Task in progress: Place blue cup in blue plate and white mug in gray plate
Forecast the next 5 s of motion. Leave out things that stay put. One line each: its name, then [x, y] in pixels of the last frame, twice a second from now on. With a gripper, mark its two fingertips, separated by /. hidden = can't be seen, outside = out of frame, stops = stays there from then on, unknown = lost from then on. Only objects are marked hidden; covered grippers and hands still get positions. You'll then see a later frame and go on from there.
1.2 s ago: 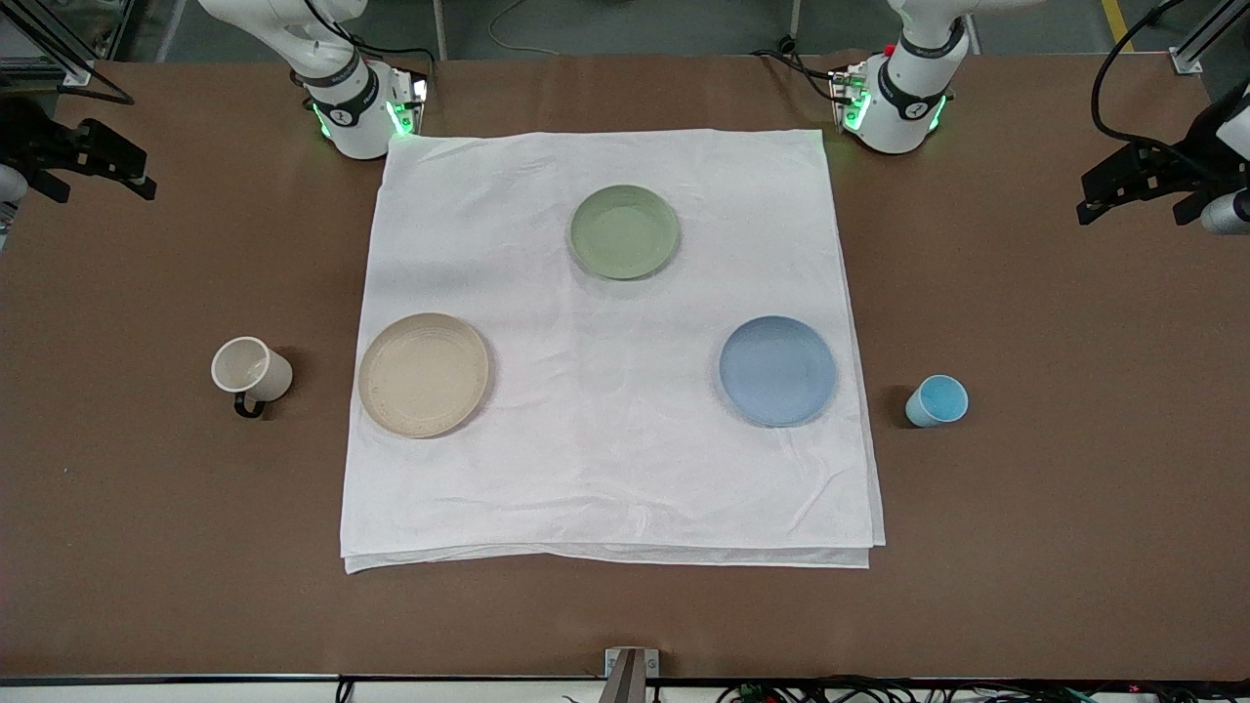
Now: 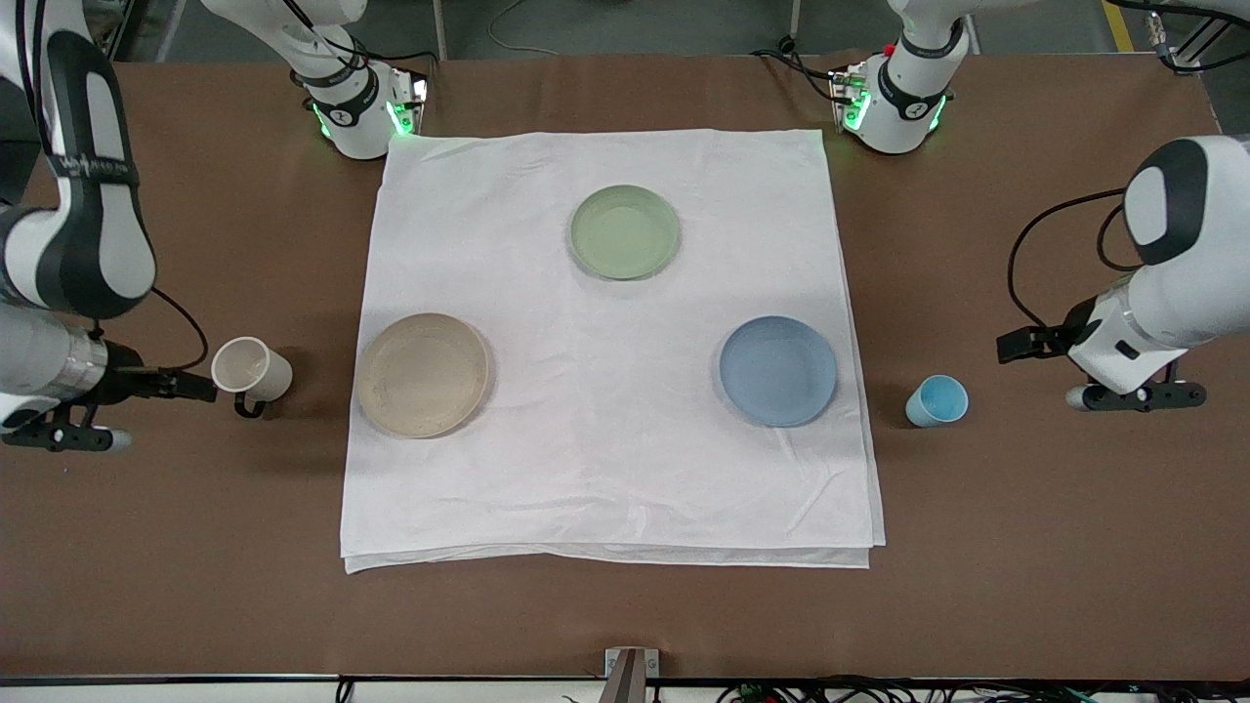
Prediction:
white mug with black handle: [252, 373] [253, 372] [258, 370] [319, 350] [364, 347] [405, 349] [424, 350] stops
blue cup: [937, 400] [937, 400] [936, 400] [909, 397] [866, 387] [819, 375] [797, 369] stops
robot's left gripper: [1003, 356]/[1069, 354] [963, 385]/[1003, 384] [944, 396]/[967, 394] [933, 401]/[935, 401] [837, 365]/[840, 365] [807, 362]/[815, 360] [850, 389]/[899, 373] [999, 353]/[1077, 339] [1047, 241]/[1132, 236] [1044, 211]/[1127, 207] [1043, 215]/[1126, 215]
robot's right gripper: [150, 390]/[210, 393] [212, 410]/[261, 416] [246, 403]/[259, 404] [282, 385]/[291, 388] [407, 374]/[416, 378] [382, 375]/[418, 387] [209, 341]/[272, 347] [58, 303]/[135, 305] [53, 285]/[131, 285] [65, 259]/[142, 261] [72, 206]/[149, 207]

